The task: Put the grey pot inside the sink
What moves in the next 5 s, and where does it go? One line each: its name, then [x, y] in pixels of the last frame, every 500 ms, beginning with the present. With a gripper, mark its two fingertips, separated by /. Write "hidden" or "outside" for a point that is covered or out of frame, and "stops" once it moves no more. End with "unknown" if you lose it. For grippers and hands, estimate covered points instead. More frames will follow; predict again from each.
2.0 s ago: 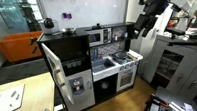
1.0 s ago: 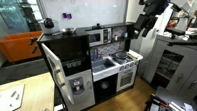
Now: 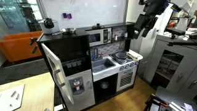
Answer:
gripper: [143, 37]/[135, 38] [143, 37]/[135, 38] [143, 37]/[135, 38] [143, 37]/[135, 38] [143, 37]/[135, 38] [143, 37]/[135, 38] [139, 36]/[131, 37] [137, 37]/[128, 38] [138, 41]/[129, 41] [138, 43]/[129, 43] [138, 44]/[129, 44]

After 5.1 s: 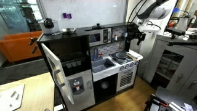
gripper: [137, 45]/[128, 45] [136, 46]/[128, 46] [136, 46]/[128, 46] [136, 45]/[127, 45] [134, 48]/[126, 48] [132, 50]/[125, 50] [132, 50]/[125, 51] [132, 50]/[125, 51] [132, 50]/[125, 51] [132, 51]/[125, 51] [132, 53]/[124, 54]

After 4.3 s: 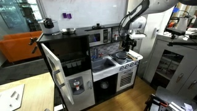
grey pot: [121, 57] [121, 57] [121, 57] [121, 57] [121, 57] [121, 57] [121, 57] [121, 57] [119, 59] [118, 59] [116, 60]
gripper: [132, 50]/[125, 51] [132, 53]/[125, 53] [132, 54]/[124, 55] [132, 54]/[125, 55] [131, 55]/[124, 56] [130, 57]/[124, 57] [127, 58]/[125, 58] [126, 58]/[126, 58] [125, 59]/[124, 59] [121, 60]/[120, 60] [122, 64]/[121, 63]

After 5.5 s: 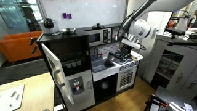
grey pot: [115, 58] [104, 49] [100, 51] [99, 55] [99, 58] [99, 61] [99, 62] [101, 62] [102, 63] [103, 63] [104, 63]
gripper: [120, 61]/[120, 61] [108, 53]/[108, 53] [105, 56]/[104, 56] [104, 59]/[104, 58] [103, 62]/[103, 62] [103, 65]/[103, 65] [103, 66]/[103, 65] [104, 66]/[104, 66] [105, 67]/[105, 67] [106, 67]/[106, 67] [107, 67]/[107, 66]

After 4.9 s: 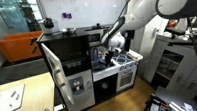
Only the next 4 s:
gripper: [107, 67]/[107, 67] [108, 66]/[107, 66] [108, 66]/[108, 65] [109, 66]/[107, 63] [108, 64]/[104, 60] [105, 65]/[99, 60] [106, 67]/[99, 63] [111, 69]/[102, 64] [119, 72]/[109, 69]

